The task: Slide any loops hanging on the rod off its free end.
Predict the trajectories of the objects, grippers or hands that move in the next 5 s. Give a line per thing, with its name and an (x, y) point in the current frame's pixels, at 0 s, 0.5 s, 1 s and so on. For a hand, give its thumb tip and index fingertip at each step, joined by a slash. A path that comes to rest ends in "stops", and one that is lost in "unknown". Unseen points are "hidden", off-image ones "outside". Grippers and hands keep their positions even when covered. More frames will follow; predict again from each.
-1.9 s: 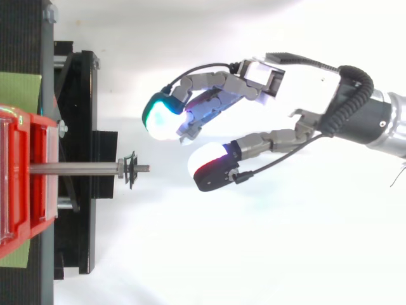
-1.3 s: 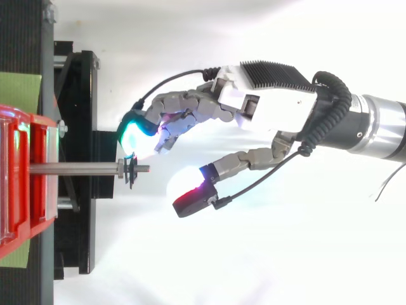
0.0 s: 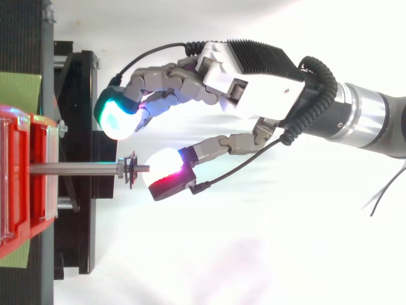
black rectangular loop: (126, 170) (126, 170) (126, 170) (126, 170) (126, 170) (121, 169) (113, 169) (114, 174) (118, 177) (128, 175) (144, 171)
black rectangular loop: (131, 173) (131, 173) (131, 173) (131, 173) (131, 173) (127, 174) (122, 177) (123, 179) (129, 181) (142, 182) (158, 179)
black rectangular loop: (134, 167) (134, 167) (134, 167) (134, 167) (135, 167) (136, 167) (138, 169) (140, 173) (146, 174) (157, 172) (171, 167)
robot hand: (150, 179)/(114, 131) (147, 189)/(115, 143) (144, 195)/(116, 151) (141, 195)/(114, 153) (138, 192)/(113, 157) (133, 188)/(114, 163) (131, 189)/(116, 172) (134, 191)/(120, 174) (142, 192)/(128, 176) (155, 190)/(143, 175) (170, 185)/(161, 171)

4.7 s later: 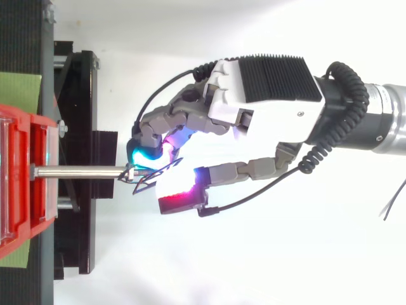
black rectangular loop: (131, 174) (152, 169) (173, 165) (187, 165) (194, 168) (191, 163) (179, 147) stops
black rectangular loop: (147, 182) (165, 177) (183, 173) (192, 174) (195, 178) (200, 175) (207, 173) (209, 176) (208, 174) (210, 177) (217, 172)
black rectangular loop: (162, 171) (177, 165) (193, 158) (201, 164) (203, 176) (203, 175) hidden hidden hidden hidden hidden
robot hand: (160, 189)/(149, 174) (177, 183)/(168, 169) (193, 177)/(188, 164) (201, 181)/(196, 164) (202, 191)/(196, 167) (199, 187)/(198, 166) (194, 177)/(203, 166) (196, 182)/(203, 167) (196, 176)/(201, 166) (202, 173)/(202, 165) (210, 169)/(208, 161)

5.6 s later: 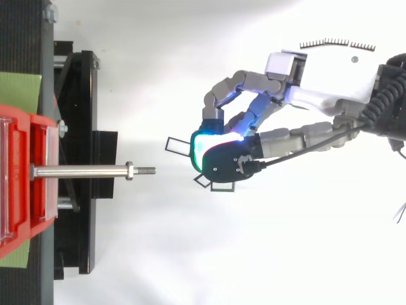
black rectangular loop: (209, 174) (208, 172) (211, 171) (214, 170) (215, 184) (212, 205) stops
black rectangular loop: (223, 175) (215, 172) (215, 170) (216, 169) (218, 171) (219, 169) (219, 169) (219, 170) (217, 171) stops
robot's hand: (239, 168) (238, 166) (240, 167) (239, 166) (240, 167) (242, 165) (249, 164) (242, 166) stops

